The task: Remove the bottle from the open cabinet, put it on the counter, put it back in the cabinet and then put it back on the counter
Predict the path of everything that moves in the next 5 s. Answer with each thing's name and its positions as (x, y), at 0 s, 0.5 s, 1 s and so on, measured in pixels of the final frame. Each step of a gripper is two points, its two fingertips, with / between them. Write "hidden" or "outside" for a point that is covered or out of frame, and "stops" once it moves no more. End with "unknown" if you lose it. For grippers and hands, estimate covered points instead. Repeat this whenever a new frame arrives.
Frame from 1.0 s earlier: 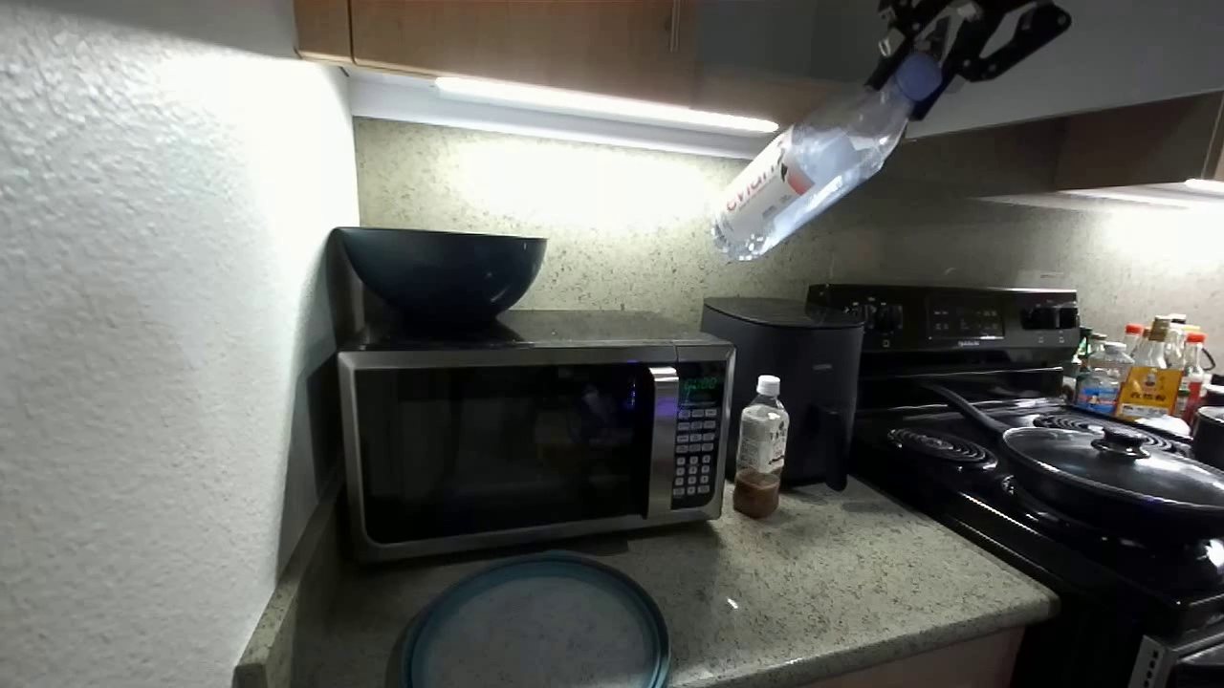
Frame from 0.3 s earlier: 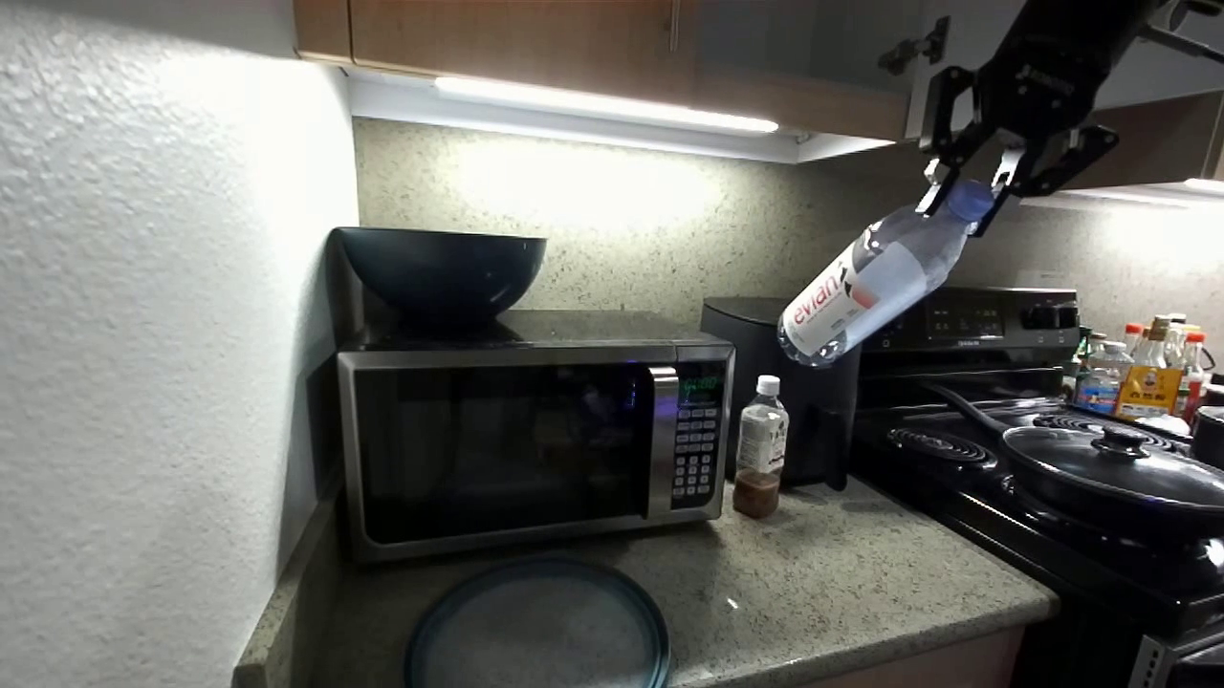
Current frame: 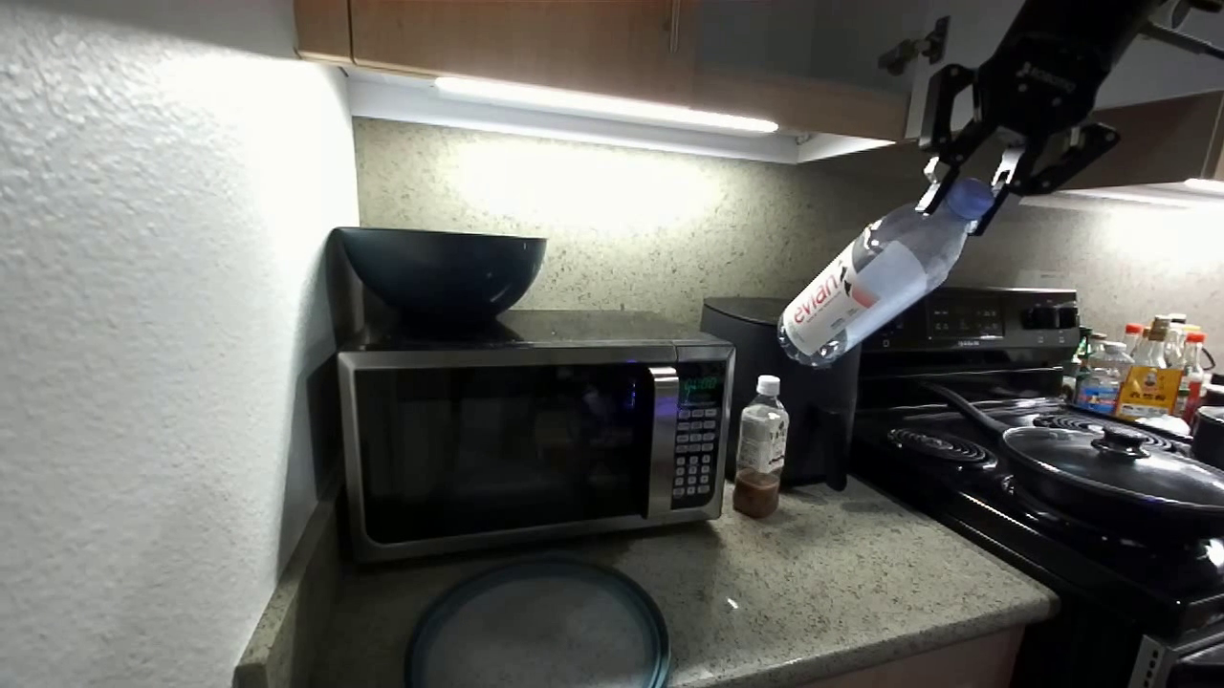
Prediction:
clear Evian bottle with blue cap: (876, 279) (895, 348) (930, 401) (921, 412) (902, 428) (887, 440) (885, 462) (884, 484) (884, 496) stops
gripper: (969, 235)/(929, 218) (987, 292)/(944, 275) (1007, 339)/(962, 326) (998, 347)/(953, 333) (967, 368)/(926, 354) (941, 378)/(904, 366) (933, 397)/(896, 387) (928, 420)/(892, 412) (917, 426)/(883, 417) (926, 420)/(865, 404) (938, 411)/(856, 391)

